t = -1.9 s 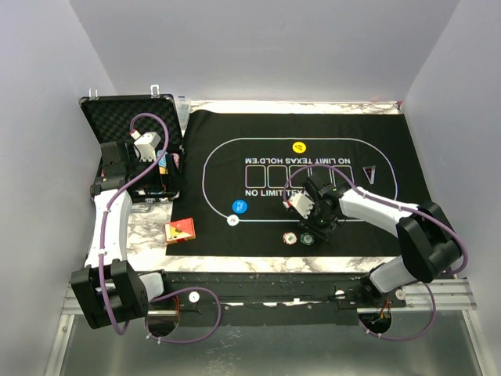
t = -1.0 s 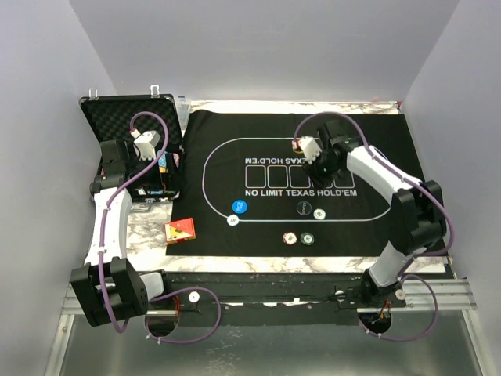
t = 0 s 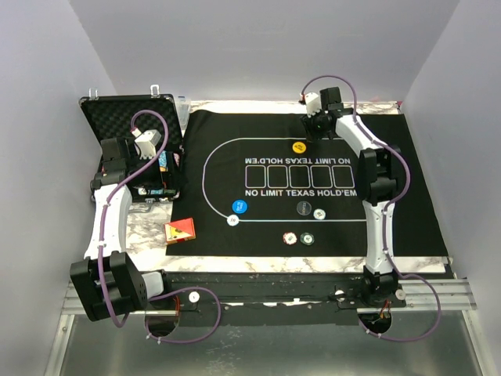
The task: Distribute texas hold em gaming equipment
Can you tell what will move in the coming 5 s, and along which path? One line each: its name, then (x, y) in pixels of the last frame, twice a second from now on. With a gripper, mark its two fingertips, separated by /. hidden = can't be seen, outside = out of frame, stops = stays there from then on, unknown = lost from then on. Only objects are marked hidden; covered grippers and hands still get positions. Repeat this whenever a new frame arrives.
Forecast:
green poker chip: (307, 238) (307, 238) (307, 238) (307, 238) hidden hidden hidden hidden hidden (331, 214) (331, 214)
right gripper: (307, 138)/(315, 139) (304, 143)/(315, 145) (309, 175)/(323, 180) (302, 226)/(321, 236) (298, 237)/(316, 245) (300, 236)/(315, 243) (306, 227)/(318, 232) (316, 214)/(327, 219) (323, 211)/(334, 217) (321, 212)/(335, 221) (307, 228)/(324, 236)

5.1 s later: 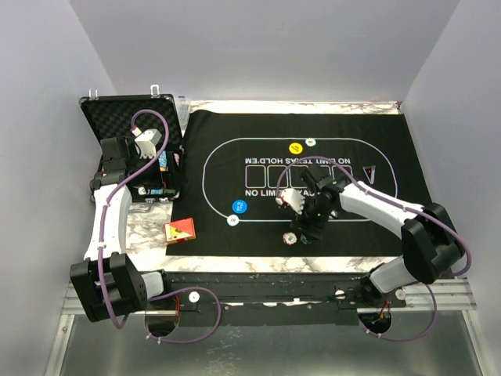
green poker chip: (307, 237) hidden hidden hidden hidden hidden hidden (246, 218) stops
right gripper: (303, 233)/(321, 240) (299, 235)/(318, 242) (299, 235)/(317, 242) (301, 234)/(315, 240) (286, 229)/(298, 234) (258, 222)/(270, 227) (240, 218)/(254, 223) (236, 219)/(255, 226) (273, 218)/(292, 225) (297, 233)/(316, 240) (297, 232)/(314, 240)

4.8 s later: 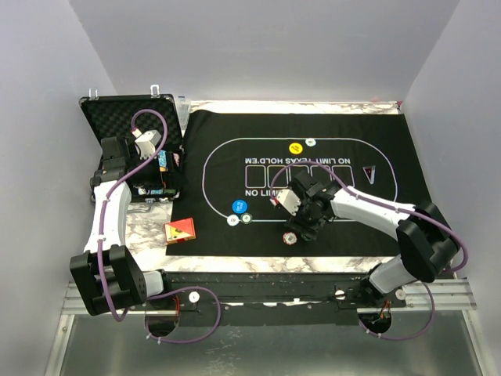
green poker chip: (307, 234) hidden hidden (306, 235) (306, 224) (310, 156) (309, 143) (306, 151) stops
left gripper: (171, 168)/(157, 183) (171, 168)/(157, 183) (171, 168)/(157, 183) (171, 168)/(157, 183) (171, 168)/(157, 183) (171, 168)/(157, 183) (171, 168)/(156, 183) (171, 167)/(156, 182) (172, 169)/(157, 184) (175, 175)/(159, 189) (178, 182)/(162, 194)
right gripper: (297, 232)/(315, 240) (297, 233)/(313, 240) (299, 233)/(312, 239) (300, 232)/(312, 238) (301, 222)/(312, 227) (309, 154)/(315, 159) (307, 140)/(313, 145) (304, 146)/(312, 152) (300, 159)/(310, 166) (292, 190)/(307, 197) (284, 221)/(304, 228)

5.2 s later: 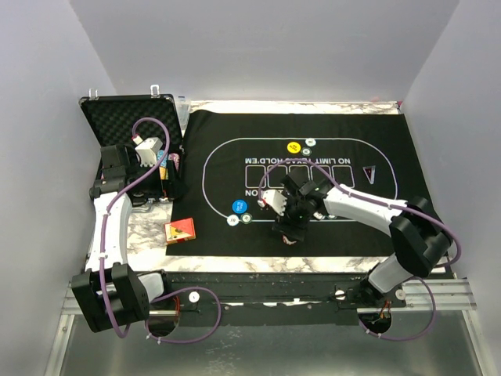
red and white poker chip: (290, 238) (290, 237) hidden (289, 234) hidden hidden (291, 219) hidden (343, 212) stops
right gripper: (281, 233)/(302, 240) (279, 238)/(301, 246) (283, 235)/(299, 241) (283, 234)/(299, 239) (280, 234)/(299, 240) (284, 229)/(297, 233) (287, 217)/(298, 222) (312, 212)/(323, 217) (339, 211)/(349, 216) (337, 210)/(350, 217) (312, 219)/(329, 227)

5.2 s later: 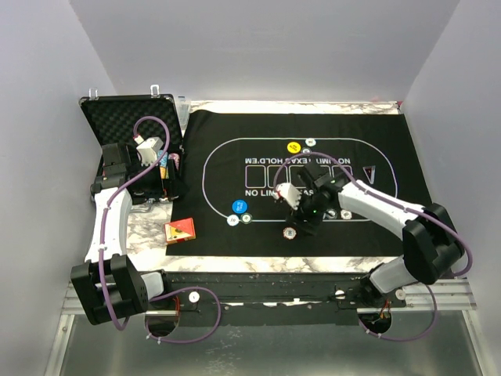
red and white poker chip: (290, 233) hidden hidden hidden (265, 212) hidden hidden (257, 215) stops
right gripper: (296, 227)/(315, 235) (287, 232)/(306, 239) (279, 233)/(297, 240) (272, 225)/(287, 231) (264, 216)/(277, 221) (258, 214)/(270, 219) (252, 216)/(266, 223) (264, 219)/(281, 226) (278, 230)/(297, 238) stops

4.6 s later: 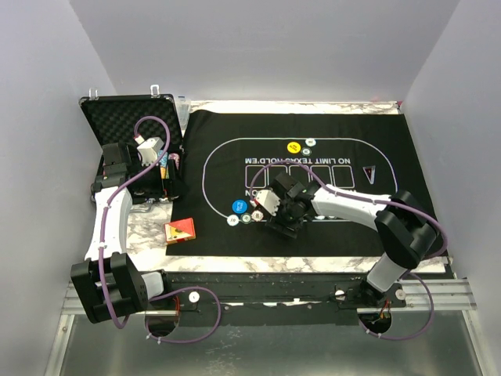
left gripper: (179, 183)/(163, 195) (179, 183)/(163, 195) (179, 183)/(163, 195) (179, 183)/(163, 195) (179, 183)/(163, 195) (179, 183)/(163, 195) (179, 184)/(163, 197) (180, 190)/(165, 204) (182, 224)/(161, 248) (179, 223)/(155, 237) (187, 221)/(176, 243)
right gripper: (276, 230)/(296, 238) (281, 231)/(295, 237) (286, 216)/(297, 222) (304, 172)/(313, 175) (311, 154)/(319, 157) (313, 147)/(322, 149) (313, 151)/(325, 154) (326, 172)/(337, 180) (323, 186)/(336, 194) (319, 153)/(333, 164) (316, 156)/(331, 164)

